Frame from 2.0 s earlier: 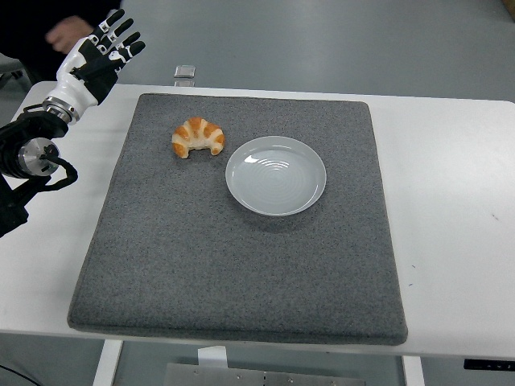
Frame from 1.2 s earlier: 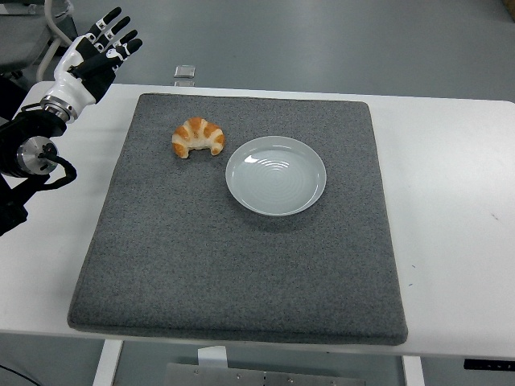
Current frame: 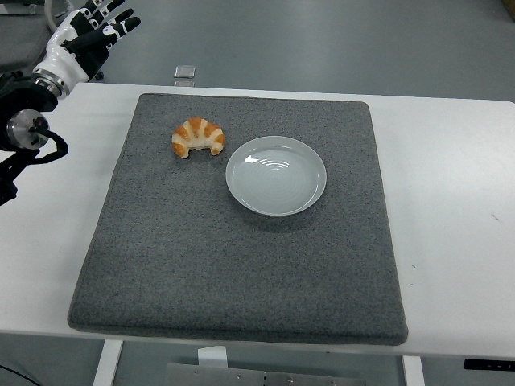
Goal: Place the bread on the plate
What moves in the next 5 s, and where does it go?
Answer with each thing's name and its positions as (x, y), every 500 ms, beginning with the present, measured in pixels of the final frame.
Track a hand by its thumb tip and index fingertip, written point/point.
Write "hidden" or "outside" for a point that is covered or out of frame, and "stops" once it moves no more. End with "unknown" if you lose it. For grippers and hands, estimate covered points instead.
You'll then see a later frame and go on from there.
croissant: (198, 136) (198, 136) (198, 136) (198, 136) (198, 136) (198, 136) (197, 139) (196, 137) (195, 125) (156, 46) (206, 34)
black and white robot hand: (139, 20)/(115, 0) outside (194, 108)/(204, 43) (191, 130)/(200, 70) (199, 152)/(206, 96) (204, 156)/(210, 106) (205, 151)/(211, 122) (205, 147)/(211, 123) (205, 135)/(210, 112) (167, 59)/(172, 31) (216, 49)/(227, 17)

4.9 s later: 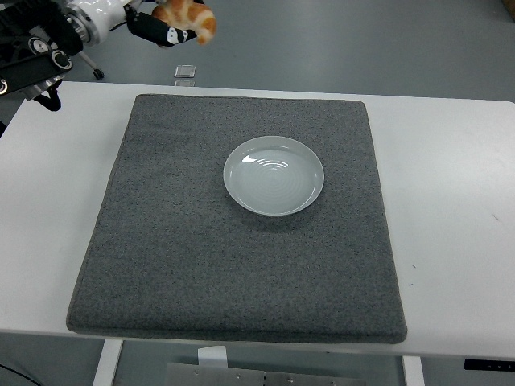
croissant: (183, 20) (268, 74) (270, 148) (270, 169) (266, 171) (266, 166) stops
black and white robot hand: (196, 34)/(203, 2) (274, 91)/(295, 63) (276, 163)/(293, 139) (277, 183)/(292, 161) (273, 186)/(288, 159) (271, 189)/(291, 132) (266, 150)/(280, 85) (223, 74)/(212, 32) (177, 16)/(150, 0) (140, 7)/(111, 0) (125, 32)/(101, 3)

